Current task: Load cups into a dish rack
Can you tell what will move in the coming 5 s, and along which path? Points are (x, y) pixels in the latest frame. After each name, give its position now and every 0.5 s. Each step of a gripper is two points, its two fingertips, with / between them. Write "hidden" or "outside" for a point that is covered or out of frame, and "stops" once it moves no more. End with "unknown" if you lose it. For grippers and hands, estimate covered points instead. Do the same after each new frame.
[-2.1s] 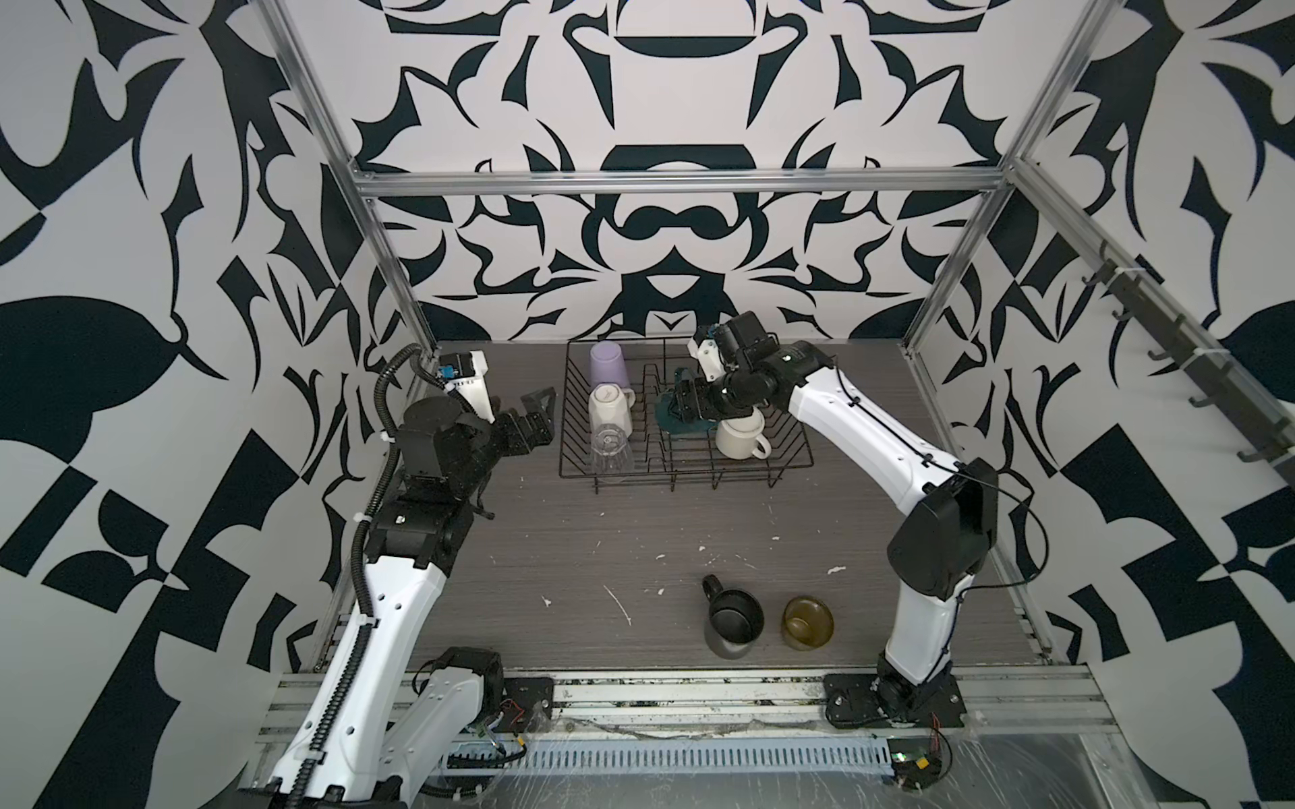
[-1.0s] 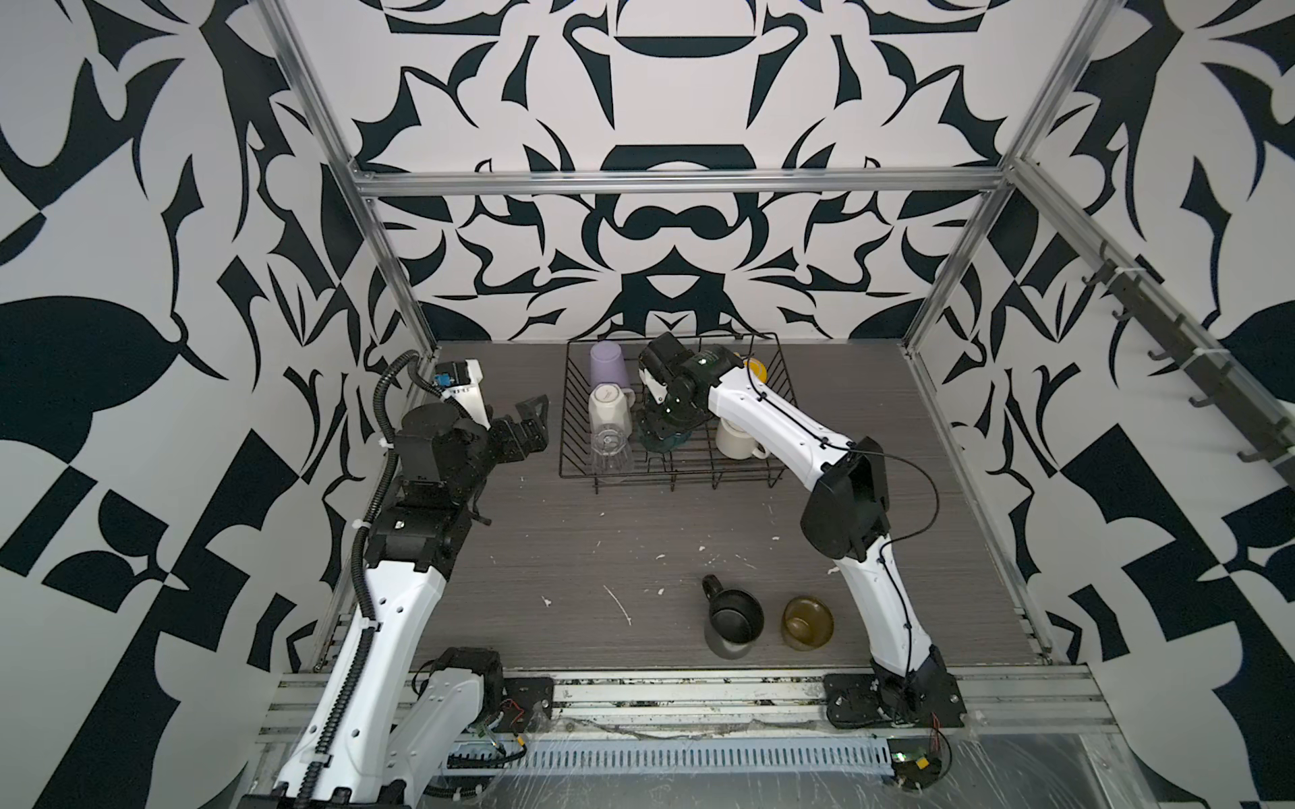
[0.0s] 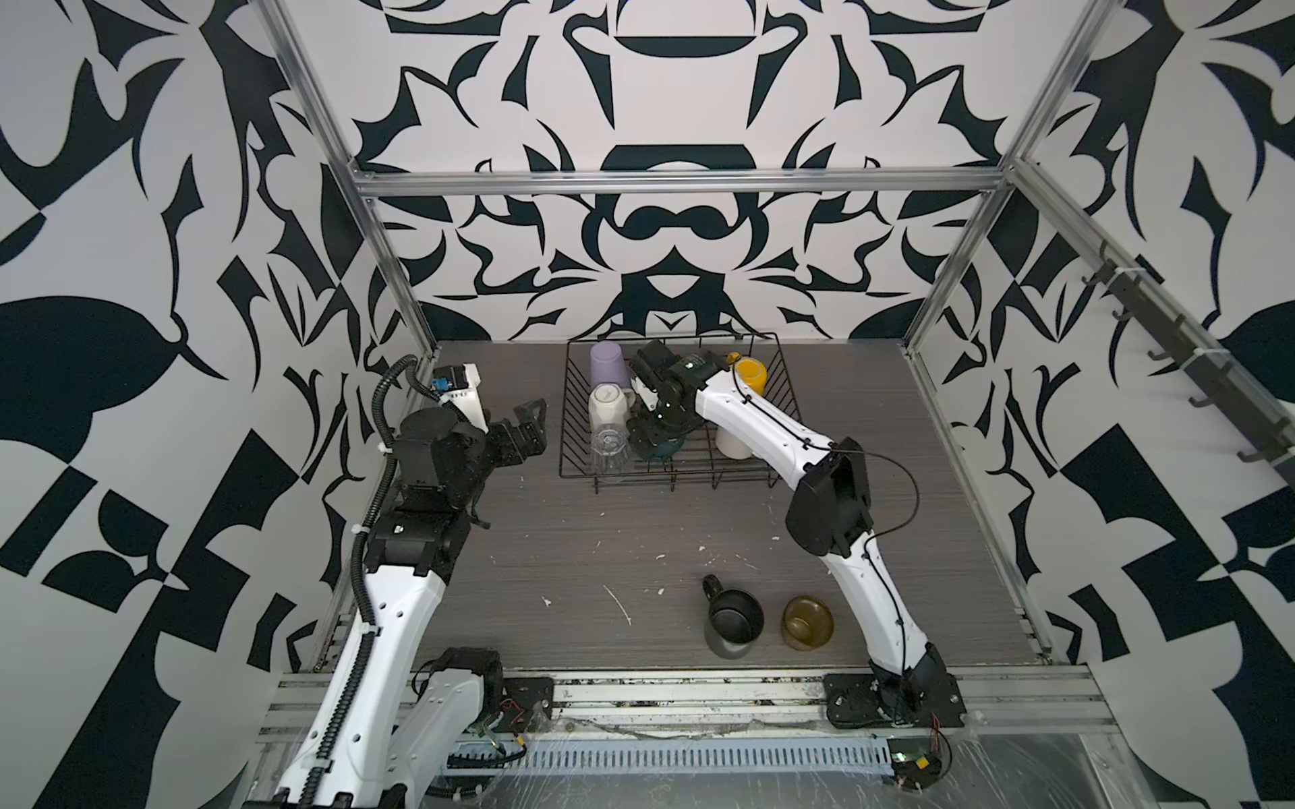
black mug: (732, 619) (732, 619) (732, 619) (732, 619) (732, 619) (732, 619) (732, 619) (733, 618) (734, 617) (722, 591) (668, 530)
robot's left gripper: (490, 411)/(543, 402) (489, 411)/(542, 402) (493, 421)/(543, 410) (584, 492)/(622, 483) (657, 583)/(705, 589) (676, 608)/(725, 615) (694, 621)/(734, 626) (696, 616)/(728, 619) (708, 603)/(721, 603) (707, 596)/(711, 596) (625, 527)/(628, 526)
robot's right gripper: (640, 446)/(679, 425) (637, 442)/(678, 420) (650, 412)/(696, 391) (742, 421)/(790, 421) (752, 435)/(801, 434) (762, 452)/(812, 450) (776, 464)/(828, 460) (782, 472)/(834, 467) (783, 474)/(835, 469) (783, 473)/(835, 469) (760, 459)/(803, 455)

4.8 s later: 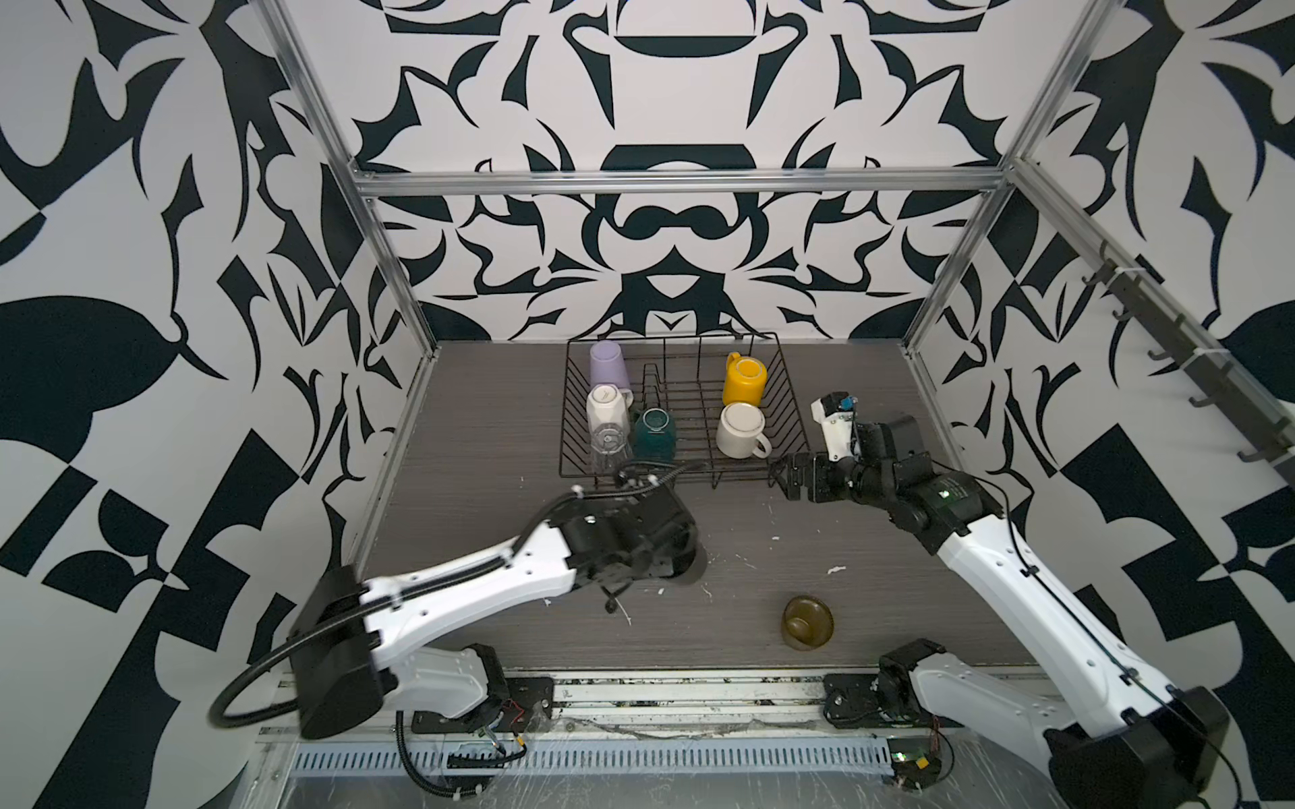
black mug: (676, 550) (654, 489) (672, 457) (670, 457) (678, 469) (684, 475) (678, 471) (680, 471) (680, 469) (672, 469) (691, 452)
robot's left gripper: (649, 556)/(653, 556) (624, 497)/(627, 496) (643, 462)/(645, 461) (638, 447)/(640, 449) (651, 447)/(652, 450) (659, 449)/(660, 452) (654, 444)/(655, 447) (656, 445)/(658, 449) (657, 444)/(659, 448) (649, 425)/(659, 445) (630, 402)/(658, 446)
robot's right gripper: (771, 468)/(819, 464) (738, 454)/(765, 444) (724, 449)/(740, 442) (719, 443)/(731, 444) (710, 442)/(721, 451) (690, 459)/(700, 465) (679, 456)/(689, 460) (668, 466)/(678, 468) stops

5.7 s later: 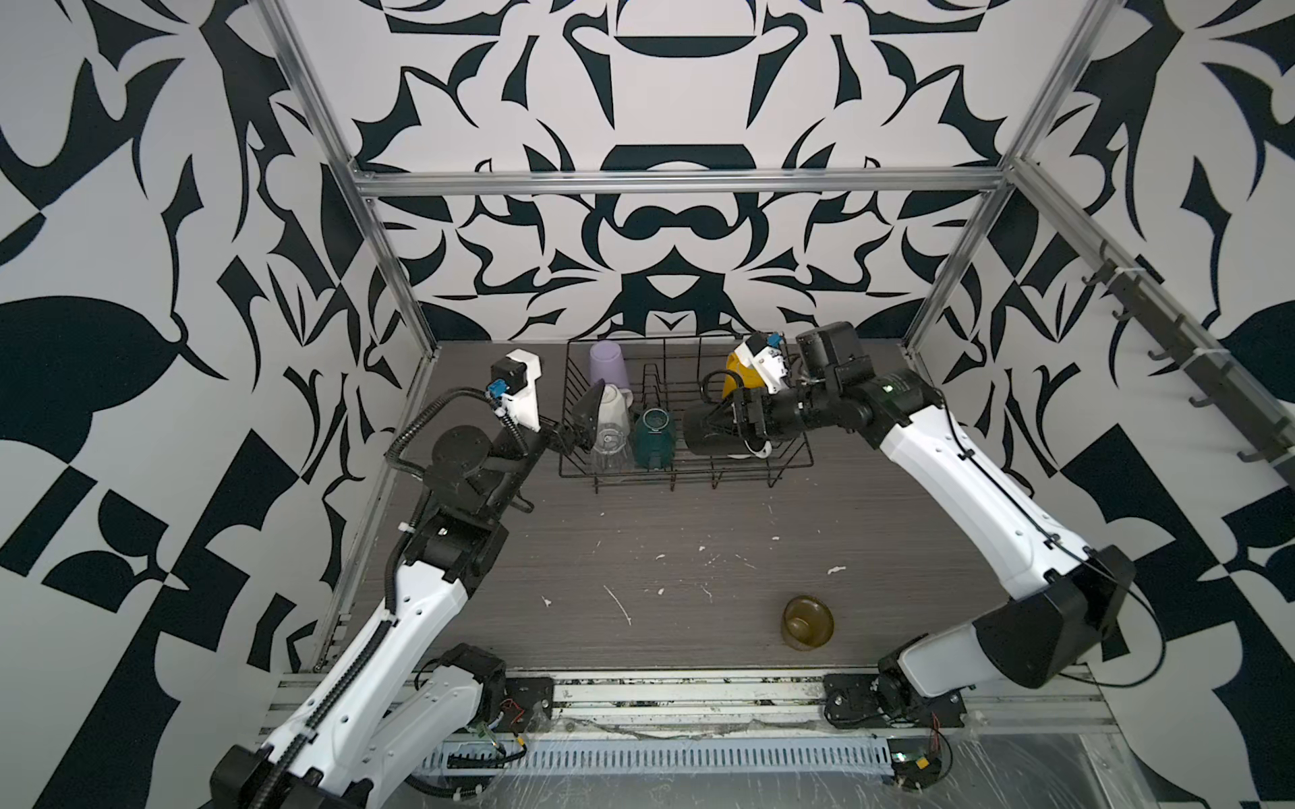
robot's left gripper: (547, 361)/(605, 382) (475, 384)/(543, 384) (448, 402)/(516, 397) (445, 405)/(513, 398) (445, 406)/(512, 398) (445, 407)/(512, 400) (445, 409)/(512, 402) (446, 409)/(513, 402) (464, 399)/(530, 395) (571, 432)/(616, 434) (687, 537)/(732, 554)
robot's right gripper: (702, 424)/(732, 427) (698, 417)/(735, 417) (688, 416)/(726, 412) (684, 427)/(722, 419) (683, 437)/(720, 428) (683, 437)/(720, 427) (680, 435)/(722, 424) (678, 428)/(720, 417) (685, 391)/(731, 382) (759, 411)/(809, 413) (790, 422)/(837, 435)

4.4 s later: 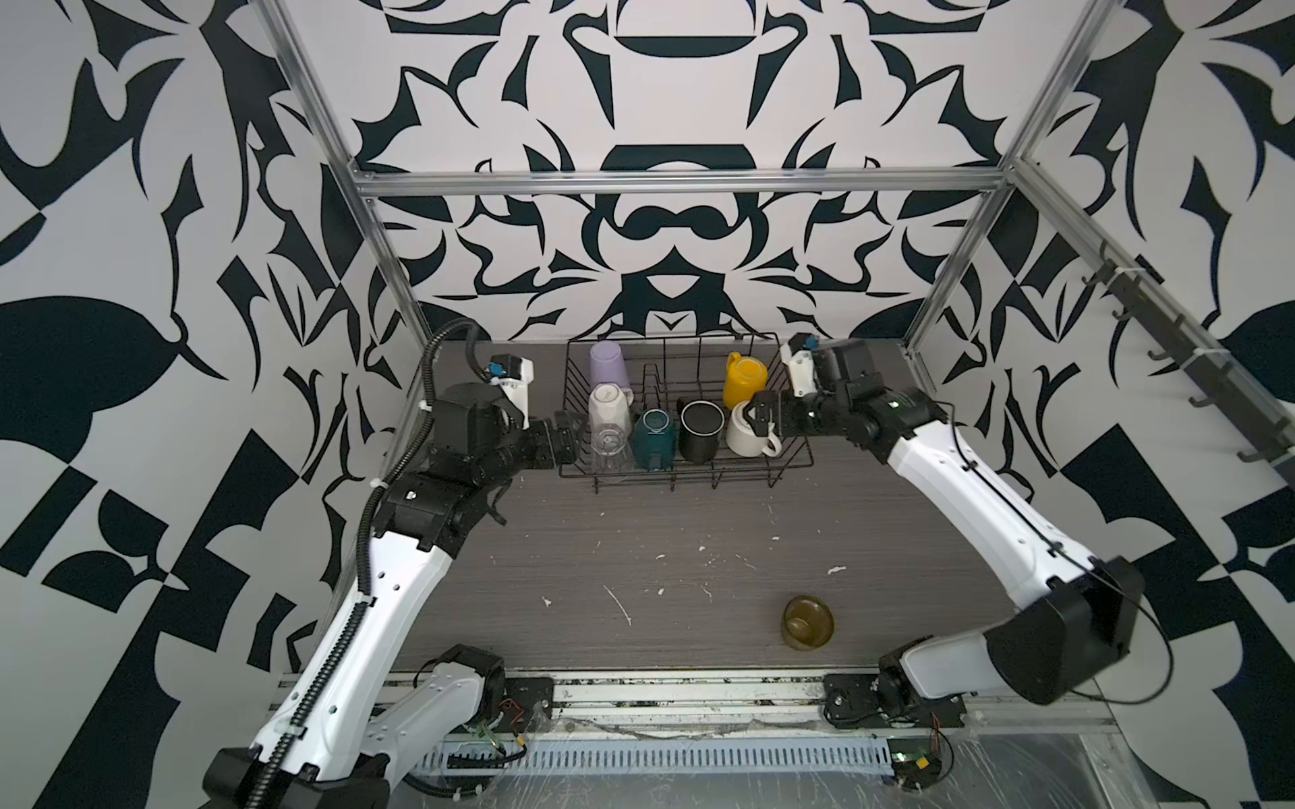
amber glass: (805, 623) (805, 623) (805, 623) (805, 623) (805, 623) (805, 623) (804, 622) (784, 613) (738, 566) (690, 479) (696, 457)
robot's left gripper: (540, 420)/(587, 419) (673, 521)/(718, 535) (739, 567)/(785, 592) (759, 595)/(802, 625) (765, 597)/(805, 624) (772, 597)/(804, 618) (777, 601)/(796, 614) (777, 602)/(780, 604) (716, 568)/(720, 569) (671, 477)/(673, 477) (678, 453)/(679, 454)
robot's right gripper: (742, 413)/(792, 411) (789, 419)/(835, 431) (799, 436)/(845, 451) (808, 449)/(854, 463) (820, 451)/(866, 465) (825, 454)/(872, 468) (828, 458)/(876, 472) (828, 458)/(876, 472) (823, 456)/(870, 471) (783, 446)/(810, 454) (712, 466)/(728, 464)

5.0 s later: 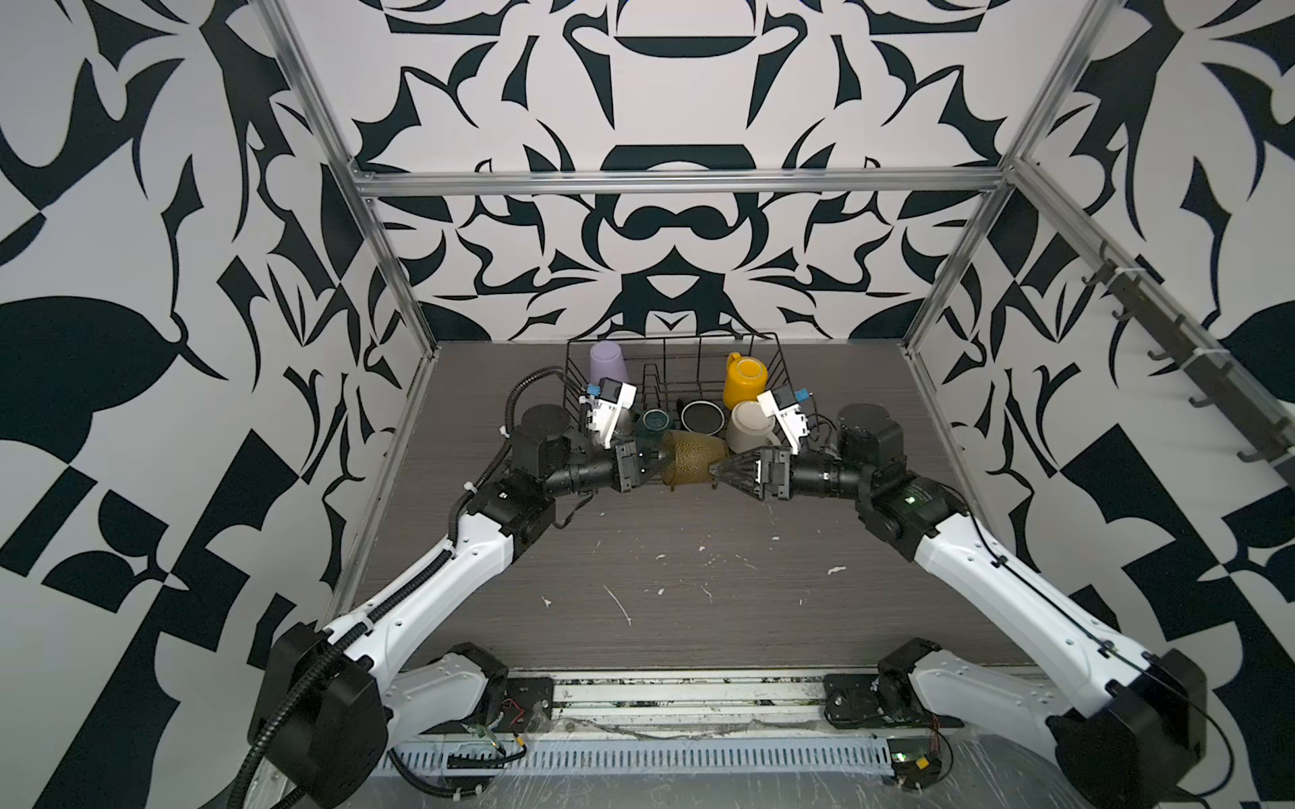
amber glass: (696, 457) (694, 453) (693, 453) (692, 453) (689, 452) (683, 451) (681, 451) (694, 445) (721, 403) (722, 357) (714, 353)
robot's left gripper: (678, 453)/(679, 454) (678, 450)/(679, 450) (680, 452)/(681, 452) (677, 449)/(678, 450) (675, 449)/(676, 449) (671, 446)/(672, 446) (665, 441)/(667, 440) (648, 433)/(658, 431) (584, 424)/(623, 427) (497, 423)/(556, 419) (476, 424)/(540, 419)
robot's right gripper: (712, 466)/(728, 465) (700, 446)/(710, 448) (684, 445)/(690, 448) (675, 446)/(682, 449) (672, 449)/(681, 452) (672, 448)/(676, 449) (670, 447)/(677, 449) (681, 445)/(694, 447) (715, 397)/(736, 399) (711, 358)/(743, 356) (696, 347)/(728, 340)

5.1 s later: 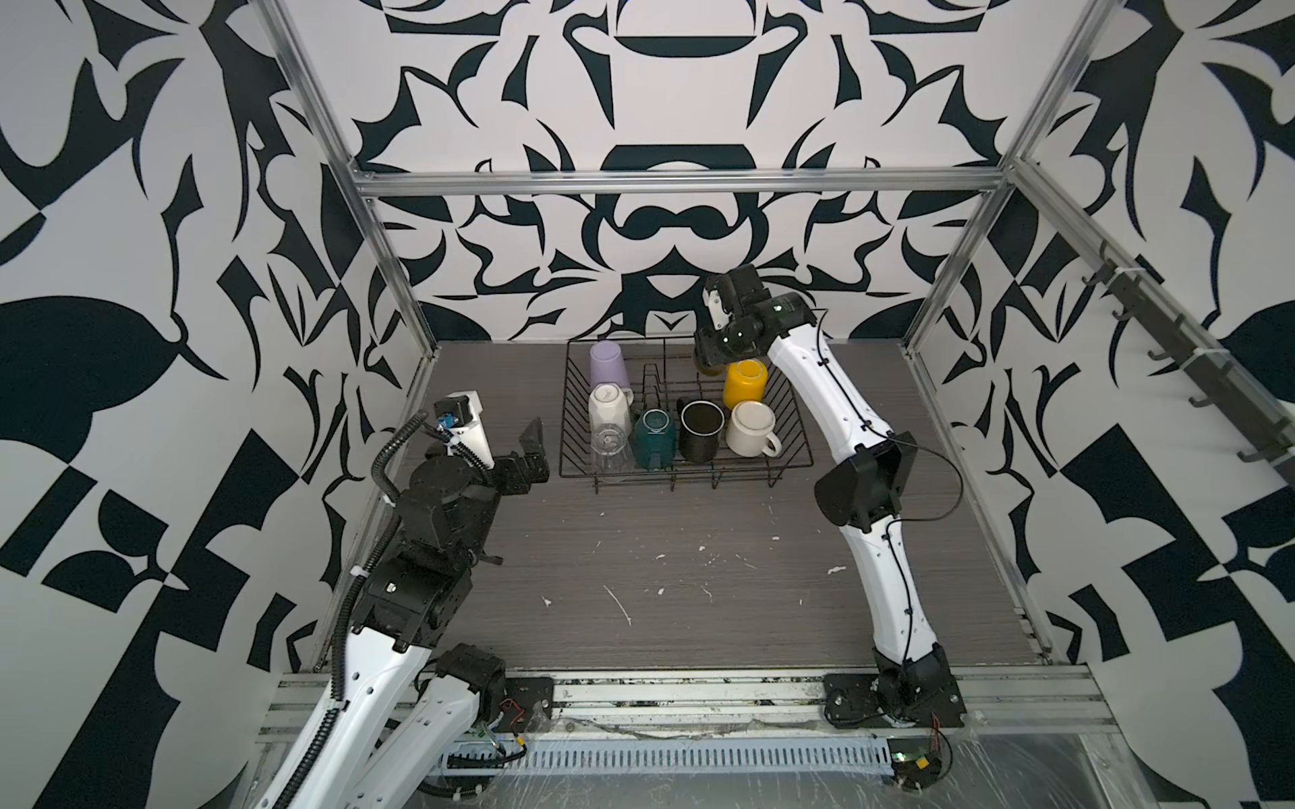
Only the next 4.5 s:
amber glass: (712, 354) (708, 367) (704, 380) (701, 391) stops
robot's left gripper: (475, 425)/(539, 421) (478, 427)/(541, 422) (479, 428)/(542, 423) (479, 428)/(542, 423) (481, 415)/(543, 407) (458, 471)/(512, 456) stops
robot's right gripper: (695, 354)/(727, 347) (691, 380)/(720, 370) (684, 394)/(712, 383) (674, 394)/(714, 378) (683, 337)/(731, 322) (826, 431)/(882, 435) (826, 476)/(878, 480) (821, 466)/(874, 469) stops

